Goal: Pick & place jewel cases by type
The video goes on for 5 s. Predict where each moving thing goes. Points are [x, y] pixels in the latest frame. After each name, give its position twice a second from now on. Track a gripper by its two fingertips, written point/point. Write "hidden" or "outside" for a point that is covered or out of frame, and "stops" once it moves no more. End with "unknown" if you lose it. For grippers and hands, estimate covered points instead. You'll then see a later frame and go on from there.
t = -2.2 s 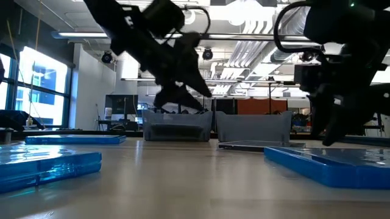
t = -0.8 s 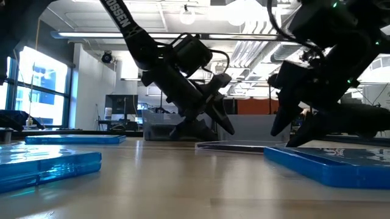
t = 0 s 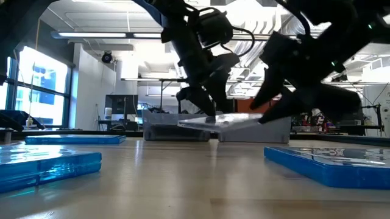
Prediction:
clear jewel case with black tray: [222, 122] [203, 111] [181, 130] [183, 135] [185, 141] stops
robot's left gripper: [218, 116]/[228, 110] [200, 103]/[206, 101] [194, 89]/[197, 90] [160, 68]/[163, 70] [126, 65]/[126, 65] [129, 73]/[129, 73] [141, 81]/[141, 81] [151, 99]/[151, 99] [146, 109]/[147, 109] [136, 137]/[137, 140] [145, 135]/[141, 140]
robot's right gripper: [255, 119]/[249, 106] [233, 102]/[230, 92] [208, 77]/[211, 70] [214, 90]/[214, 84] [195, 108]/[196, 105] [189, 115]/[192, 112] [189, 121]/[191, 118] [194, 100]/[194, 101] [216, 118]/[212, 118] [229, 130]/[224, 129] [227, 142]/[223, 140]

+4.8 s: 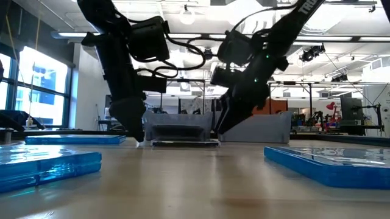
clear jewel case with black tray: [185, 143] [185, 143] [186, 143] [188, 142] [196, 137] [203, 133] [204, 127] [205, 122] [203, 117] [194, 102] [191, 91]
robot's left gripper: [142, 136]/[142, 140] [163, 129]/[157, 135] [159, 131]/[151, 137] [169, 138]/[160, 145] [178, 130]/[170, 137] [189, 111]/[181, 120] [207, 84]/[201, 93] [199, 96]/[197, 98] [192, 93]/[190, 95] [184, 81]/[183, 82] [184, 68]/[184, 69]
robot's right gripper: [219, 132]/[216, 132] [227, 141]/[222, 139] [225, 139]/[221, 138] [226, 150]/[220, 149] [225, 149]/[219, 148] [232, 148]/[224, 146] [230, 141]/[219, 140] [232, 142]/[220, 140] [238, 141]/[228, 137] [246, 81]/[239, 81] [261, 27]/[254, 33]

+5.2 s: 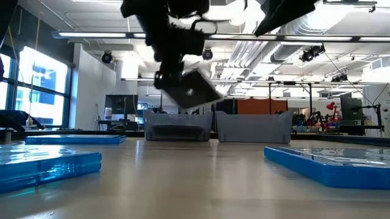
clear jewel case with black tray: [190, 89] [174, 100] [169, 106] [171, 106] [174, 106] [176, 106] [172, 106] [170, 108] [171, 118] [172, 123] [172, 123]
robot's left gripper: [181, 79]/[181, 80] [164, 94]/[164, 94] [164, 96]/[164, 98] [180, 89]/[183, 93] [172, 89]/[173, 93] [181, 89]/[183, 91] [178, 89]/[180, 91] [174, 89]/[176, 92] [175, 89]/[177, 92] [176, 91]/[177, 93] [204, 84]/[202, 82]
robot's right gripper: [265, 30]/[257, 35] [275, 50]/[265, 53] [275, 48]/[264, 51] [275, 47]/[265, 51] [278, 44]/[267, 50] [268, 39]/[257, 44] [198, 89]/[197, 82] [184, 86]/[186, 77] [186, 101]/[188, 93] [191, 94]/[192, 85] [267, 47]/[257, 48]

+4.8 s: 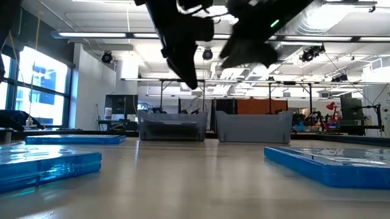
clear jewel case with black tray: hidden hidden hidden hidden [363, 151] [323, 149] [313, 148] [313, 148] [313, 148] [312, 148] [303, 148]
blue translucent disc case: [344, 165] [344, 165] [344, 165] [343, 165] [287, 159] [239, 156] [251, 168] [256, 172] stops
robot's left gripper: [194, 88]/[195, 87] [219, 95]/[219, 93] [210, 117]/[211, 117] [209, 118]/[210, 118] [210, 117]/[210, 118] [203, 131]/[204, 130] [196, 146]/[192, 134] [241, 107]/[248, 102] [250, 138]/[258, 132] [258, 143]/[265, 136] [262, 145]/[269, 137]
robot's right gripper: [221, 67]/[219, 58] [380, 66]/[348, 74] outside outside outside/[360, 139] [270, 138]/[259, 130] [285, 129]/[274, 120] [328, 114]/[316, 107] [381, 148]/[367, 141] [370, 162]/[358, 153] [352, 159]/[340, 150]

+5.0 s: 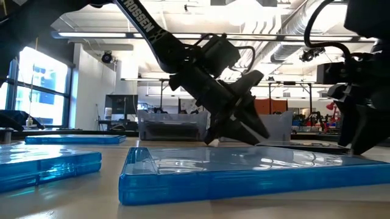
clear jewel case with black tray: [303, 148] [291, 147] [289, 147] [286, 148] [283, 148] [275, 146] [262, 142] [248, 137] [235, 132] [220, 139] [210, 143]
robot's left gripper: [262, 145]/[269, 137] [252, 152]/[259, 144] [243, 158]/[251, 149] [243, 159]/[251, 151] [247, 155]/[255, 147] [248, 144]/[255, 136] [238, 132]/[244, 125] [215, 132]/[221, 128] [212, 134]/[217, 132] [239, 121]/[245, 115] [191, 129]/[193, 127]
robot's right gripper: [352, 159]/[340, 150] [331, 153]/[323, 145] [330, 135]/[313, 132] [361, 158]/[351, 154] [336, 157]/[327, 152] [328, 148]/[320, 144] [310, 144]/[305, 140] [276, 130]/[277, 126] [270, 126]/[270, 122] [256, 117]/[253, 107] [257, 144]/[252, 131]

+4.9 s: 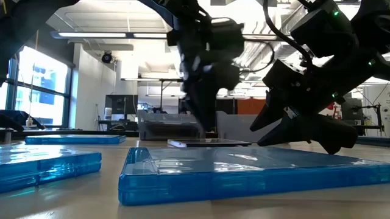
clear jewel case with black tray: [210, 143] [210, 143] [210, 143] [212, 143] [216, 143] [219, 143] [221, 143] [231, 134] [245, 119] [205, 128] [166, 138]
blue translucent disc case: [256, 172] [256, 172] [256, 172] [256, 172] [256, 172] [256, 172] [256, 172] [260, 175] [268, 180] [266, 184] [264, 188]
robot's left gripper: [208, 130]/[211, 126] [160, 128]/[160, 128] [155, 132]/[152, 136] [164, 139]/[159, 146] [178, 140]/[173, 148] [190, 135]/[185, 144] [188, 137]/[183, 145] [193, 133]/[185, 143] [223, 84]/[218, 91] [244, 82]/[241, 88] [222, 96]/[217, 101]
robot's right gripper: [259, 147]/[252, 133] [250, 148]/[245, 139] [247, 148]/[241, 142] [252, 151]/[245, 147] [251, 146]/[244, 146] [264, 144]/[252, 147] [262, 140]/[249, 144] [262, 145]/[249, 146] [265, 147]/[251, 147] [259, 135]/[244, 136] [250, 130]/[236, 130]

